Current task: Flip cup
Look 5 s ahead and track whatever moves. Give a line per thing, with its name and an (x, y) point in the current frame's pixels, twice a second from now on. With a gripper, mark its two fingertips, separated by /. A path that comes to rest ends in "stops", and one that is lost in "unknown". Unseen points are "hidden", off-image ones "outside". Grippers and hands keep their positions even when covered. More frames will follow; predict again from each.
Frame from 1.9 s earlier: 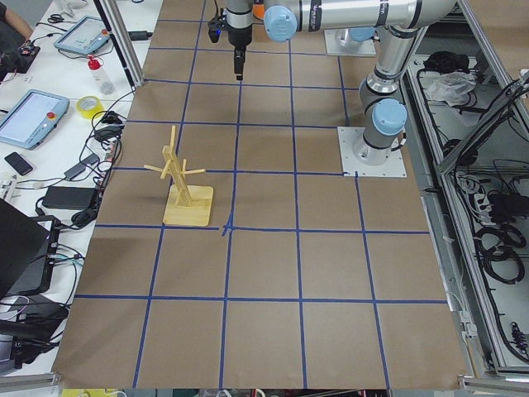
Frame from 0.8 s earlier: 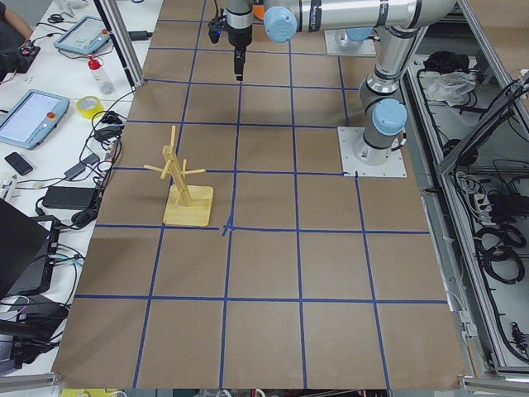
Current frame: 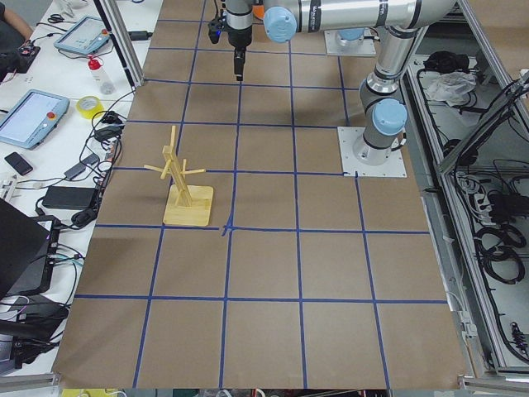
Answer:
light blue cup: hidden hidden hidden hidden hidden hidden hidden hidden (225, 65) (229, 72) (233, 81)
robot's right gripper: (224, 8)/outside (225, 17)/(224, 8) (227, 22)/(226, 13) (226, 24)/(226, 15) (227, 26)/(226, 17) (227, 27)/(227, 19) (227, 24)/(226, 17) (221, 31)/(217, 22) (230, 64)/(220, 55) (237, 86)/(223, 78) (243, 90)/(227, 85)

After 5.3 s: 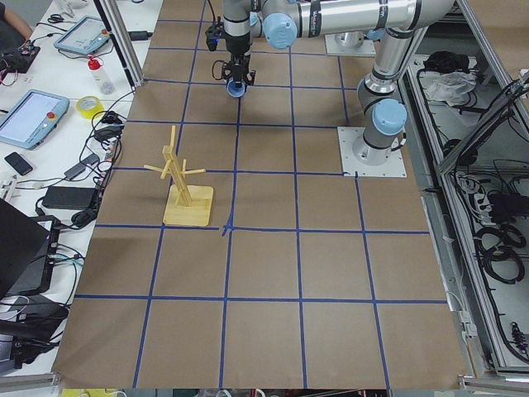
robot's left gripper: (239, 88)/(240, 71) (238, 89)/(240, 72) (239, 88)/(240, 71) (239, 88)/(240, 71) (239, 89)/(240, 72) (238, 98)/(238, 80) (233, 101)/(233, 81) (234, 99)/(233, 78) (233, 100)/(232, 80) (238, 95)/(236, 76) (237, 88)/(235, 79)
robot's right gripper: (244, 91)/(228, 87) (245, 93)/(229, 90) (247, 87)/(229, 83) (245, 56)/(227, 52) (252, 13)/(237, 7) outside outside stops

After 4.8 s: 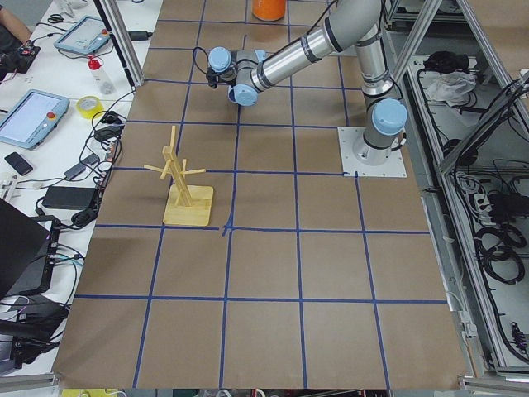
light blue cup: (235, 93) (226, 87) (213, 94) (203, 107) (200, 121) (199, 128) (200, 131) stops
robot's left gripper: (239, 90)/(237, 79) (228, 82)/(227, 80) (214, 89)/(214, 88) (202, 103)/(202, 102) (200, 120)/(200, 118) (202, 125)/(202, 124) (202, 128)/(202, 127) (201, 126)/(202, 117) (208, 111)/(209, 96) (226, 88)/(225, 71) (245, 74)/(243, 57)

